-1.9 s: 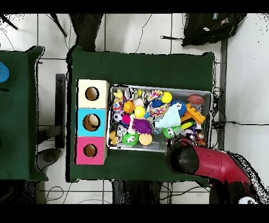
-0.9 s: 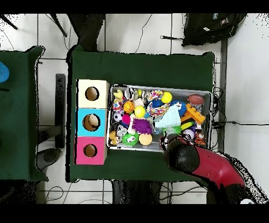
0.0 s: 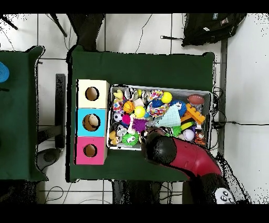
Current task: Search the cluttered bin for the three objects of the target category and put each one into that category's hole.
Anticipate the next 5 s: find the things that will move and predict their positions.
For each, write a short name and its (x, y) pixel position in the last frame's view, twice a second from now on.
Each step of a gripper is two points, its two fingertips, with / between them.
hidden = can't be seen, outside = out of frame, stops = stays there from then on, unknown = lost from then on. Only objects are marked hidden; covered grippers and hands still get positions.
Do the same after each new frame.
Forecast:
crushed clear plastic bottle: (154, 130) (142, 127) (132, 128) (126, 129) (119, 131) (112, 133) (107, 134) (101, 136) (98, 137) (94, 136) (92, 131)
gripper: (156, 130)/(156, 130) (143, 128)/(143, 128) (134, 130)/(134, 130) (130, 132)/(130, 132) (122, 134)/(122, 134) (115, 135)/(115, 135) (110, 137)/(110, 137) (105, 137)/(105, 137) (102, 137)/(102, 137) (96, 132)/(96, 132) (96, 126)/(96, 126)

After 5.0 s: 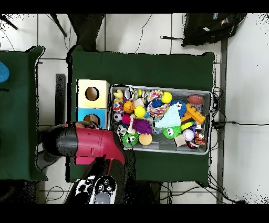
crushed clear plastic bottle: (92, 131) (92, 125) (91, 123) (93, 122) (94, 125) (94, 130) (95, 133) stops
gripper: (95, 125)/(95, 125) (93, 121)/(93, 121) (92, 117)/(92, 117) (95, 115)/(95, 115) (101, 120)/(101, 120) (105, 132)/(105, 132) (106, 142)/(106, 142) (108, 150)/(108, 150) (105, 152)/(105, 152) (102, 154)/(102, 154) (102, 155)/(102, 155)

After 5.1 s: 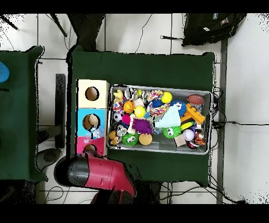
crushed clear plastic bottle: (95, 133) (95, 133) (95, 133) (95, 133) (95, 133) (95, 133) (95, 133) (95, 129) (94, 124) (92, 121) (93, 122)
gripper: (102, 156)/(102, 156) (101, 159)/(101, 159) (99, 157)/(99, 157) (99, 157)/(99, 157) (98, 153)/(98, 153) (96, 144)/(96, 144) (96, 139)/(96, 139) (98, 135)/(98, 135) (101, 133)/(101, 133) (100, 129)/(100, 129) (101, 128)/(101, 128)

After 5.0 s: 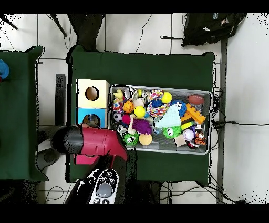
gripper: (101, 128)/(101, 128) (106, 126)/(106, 126) (124, 121)/(124, 121) (136, 121)/(136, 121) (138, 122)/(138, 122) (137, 126)/(137, 126) (138, 130)/(138, 130) (139, 133)/(139, 133) (141, 136)/(141, 136) (145, 138)/(145, 138) (146, 138)/(146, 138)

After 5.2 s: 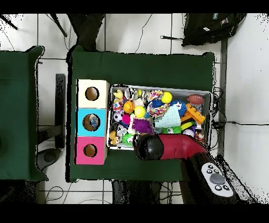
yellow ball: (140, 111) (140, 111) (140, 111) (140, 111) (140, 111) (140, 111) (140, 111) (140, 108) (140, 104) hidden hidden
crushed silver can: (131, 94) (131, 94) (131, 94) (131, 94) (131, 94) (131, 94) (131, 94) (131, 94) (127, 94) (123, 93) (121, 93)
gripper: (146, 139)/(146, 139) (146, 139)/(146, 139) (146, 137)/(146, 137) (147, 135)/(147, 135) (146, 133)/(146, 133) (144, 128)/(144, 128) (139, 122)/(139, 122) (140, 118)/(140, 118) (137, 110)/(137, 110) (136, 105)/(136, 105) (135, 100)/(135, 100)

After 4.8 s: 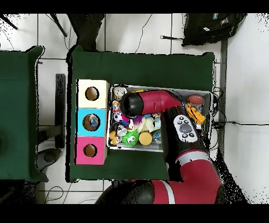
yellow ball: hidden hidden hidden hidden hidden (146, 103) (146, 101) (147, 97) (146, 95) stops
gripper: (135, 102)/(135, 102) (136, 97)/(136, 97) (140, 95)/(140, 95) (146, 96)/(146, 96) (151, 96)/(151, 96) (158, 99)/(158, 99) (166, 104)/(166, 104) (169, 109)/(169, 109) stops

